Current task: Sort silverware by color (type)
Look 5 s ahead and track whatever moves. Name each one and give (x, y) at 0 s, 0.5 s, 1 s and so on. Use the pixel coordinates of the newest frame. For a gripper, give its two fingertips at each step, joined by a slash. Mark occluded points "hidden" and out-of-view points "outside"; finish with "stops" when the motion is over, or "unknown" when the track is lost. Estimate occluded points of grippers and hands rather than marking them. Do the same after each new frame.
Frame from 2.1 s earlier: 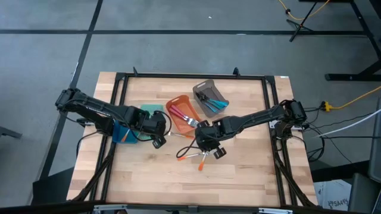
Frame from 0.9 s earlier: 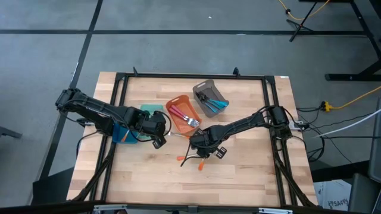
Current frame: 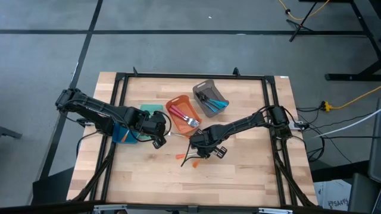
orange-handled spoon: (201, 158) (201, 157) (189, 148) (182, 139) hidden (171, 145) (164, 141) (164, 141) (164, 141) (164, 141) (161, 136)
robot's left gripper: (161, 131)/(161, 131) (163, 132)/(163, 132) (169, 132)/(169, 132) (170, 137)/(172, 138) (169, 140)/(171, 143) (168, 142)/(170, 145) (168, 142)/(170, 145) (168, 142)/(170, 145) (169, 143)/(169, 143) (169, 143)/(170, 143) (166, 140)/(166, 140)
robot's right gripper: (207, 147)/(207, 147) (207, 147)/(207, 147) (196, 141)/(196, 141) (185, 128)/(185, 128) (183, 126)/(183, 126) (181, 135)/(181, 135) (177, 129)/(177, 129) (176, 128)/(176, 128) (176, 129)/(176, 129) (176, 130)/(175, 129) (181, 129)/(179, 128)

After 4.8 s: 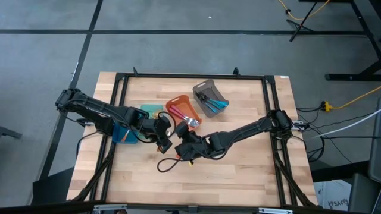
orange-handled spoon: (164, 141) (152, 129) (127, 126) (124, 131) (125, 130) stops
robot's left gripper: (169, 143)/(169, 143) (154, 132)/(154, 132) (127, 127)/(127, 127) (121, 135)/(121, 135) (124, 135)/(124, 135) (123, 136)/(123, 136) (122, 136)/(123, 136) (122, 135)/(124, 136) stops
robot's right gripper: (177, 129)/(176, 127) (192, 132)/(191, 129) (199, 135)/(198, 132) (197, 139)/(196, 136) (195, 140)/(193, 137) (195, 140)/(193, 137) (194, 140)/(193, 137) (195, 144)/(193, 141) (196, 148)/(194, 145) (194, 149)/(192, 145) (197, 153)/(196, 149)

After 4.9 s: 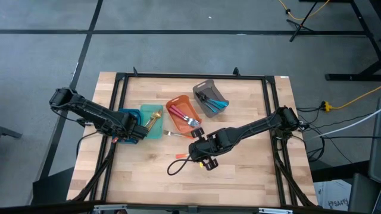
robot's left gripper: (119, 134)/(121, 135) (125, 135)/(127, 136) (130, 133)/(132, 134) (131, 132)/(133, 133) (132, 132)/(133, 133) (133, 132)/(135, 134) stops
robot's right gripper: (197, 152)/(196, 148) (197, 154)/(196, 151) (197, 156)/(196, 153) (197, 157)/(196, 153) (196, 155)/(195, 152) (196, 156)/(195, 153) (195, 156)/(194, 152) (194, 155)/(193, 152) (194, 157)/(193, 154) stops

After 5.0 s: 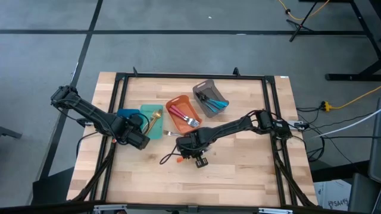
large orange-handled fork: (194, 153) (180, 149) (172, 146) (168, 145) (164, 144) (164, 144) (164, 144) (164, 144) (161, 142) (146, 133) (125, 130)
robot's left gripper: (136, 134)/(138, 135) (143, 142)/(144, 143) (159, 151)/(160, 152) (159, 150)/(160, 151) (159, 149)/(160, 150) (159, 149)/(160, 150) (160, 149)/(160, 149) (160, 149)/(160, 149) (159, 148)/(160, 148) (146, 138)/(146, 138) (126, 134)/(126, 134)
robot's right gripper: (193, 156)/(193, 156) (180, 151)/(180, 151) (168, 144)/(168, 144) (165, 144)/(165, 144) (162, 144)/(162, 144) (162, 144)/(162, 144) (162, 144)/(162, 144) (162, 144)/(162, 144) (164, 145)/(162, 142) (179, 139)/(177, 135) (182, 138)/(181, 134)

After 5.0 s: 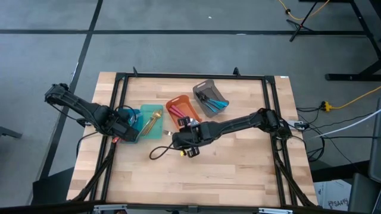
robot's right gripper: (182, 138)/(181, 134) (181, 139)/(180, 135) (179, 140)/(178, 136) (178, 142)/(177, 138) (178, 142)/(177, 138) (178, 142)/(177, 138) (175, 145)/(174, 141) (185, 146)/(185, 141) (197, 141)/(197, 137) (199, 133)/(200, 130) (195, 136)/(196, 133)

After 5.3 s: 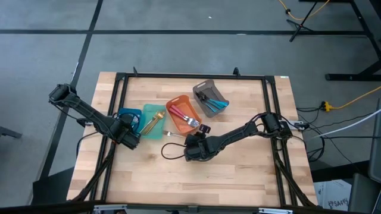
robot's right gripper: (193, 138)/(194, 135) (193, 140)/(195, 137) (193, 141)/(194, 138) (191, 138)/(193, 134) (191, 136)/(193, 133) (191, 138)/(193, 134) (189, 142)/(191, 138) (182, 148)/(182, 144) (182, 144)/(182, 140) (182, 147)/(182, 143) (182, 149)/(182, 145)

